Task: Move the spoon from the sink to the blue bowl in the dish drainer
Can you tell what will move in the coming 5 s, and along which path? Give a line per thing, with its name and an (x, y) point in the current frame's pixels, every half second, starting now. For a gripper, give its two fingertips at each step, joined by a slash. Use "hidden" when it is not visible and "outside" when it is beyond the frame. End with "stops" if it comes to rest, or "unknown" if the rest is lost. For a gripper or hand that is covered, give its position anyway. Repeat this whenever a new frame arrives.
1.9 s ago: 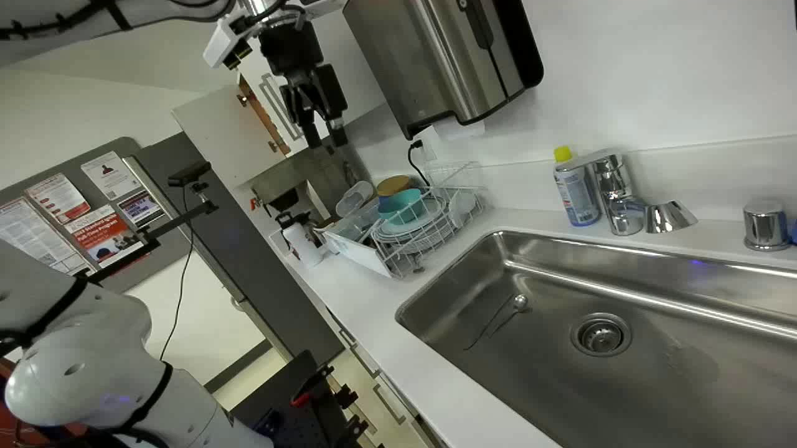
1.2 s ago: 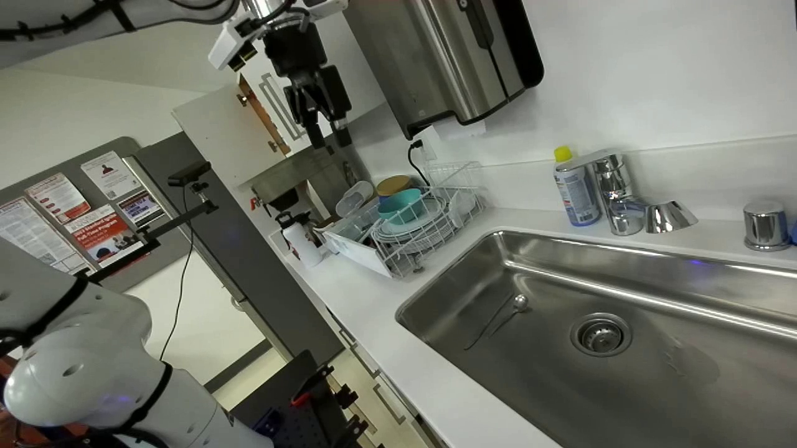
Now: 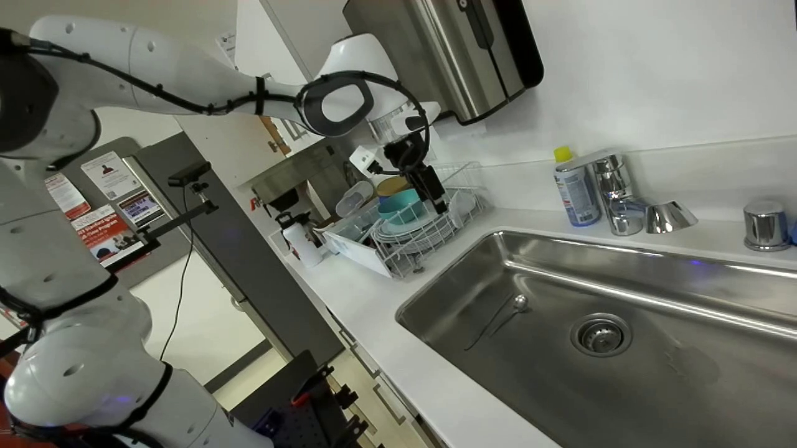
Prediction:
metal spoon: (508, 315) (508, 315) (508, 315) (508, 315) (508, 315) (508, 315) (508, 315) (508, 315) (508, 315) (506, 309) (491, 287)
gripper: (443, 210)/(427, 199) (446, 217)/(429, 206) (469, 267)/(451, 254) (477, 301)/(460, 286) (480, 300)/(462, 285) (498, 314)/(478, 298) (508, 321)/(489, 306) (517, 323)/(502, 311) (515, 315)/(510, 312) (512, 313)/(510, 311) (496, 290)/(494, 289)

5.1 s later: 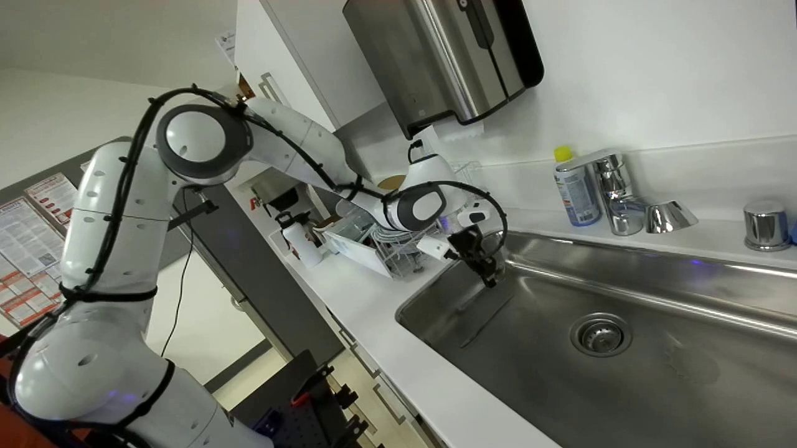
metal spoon: (488, 281) (461, 247) (407, 199) (379, 193) (373, 188) (363, 175) (377, 177) (387, 185) (395, 191) (403, 197) (408, 200)
gripper: (493, 286)/(492, 285) (465, 246)/(463, 246) (414, 202)/(413, 202) (387, 195)/(386, 195) (383, 188)/(381, 189) (364, 170)/(363, 170) (381, 170)/(379, 170) (389, 175)/(387, 176) (395, 186)/(394, 186) (399, 189)/(394, 191) (399, 177)/(382, 184)

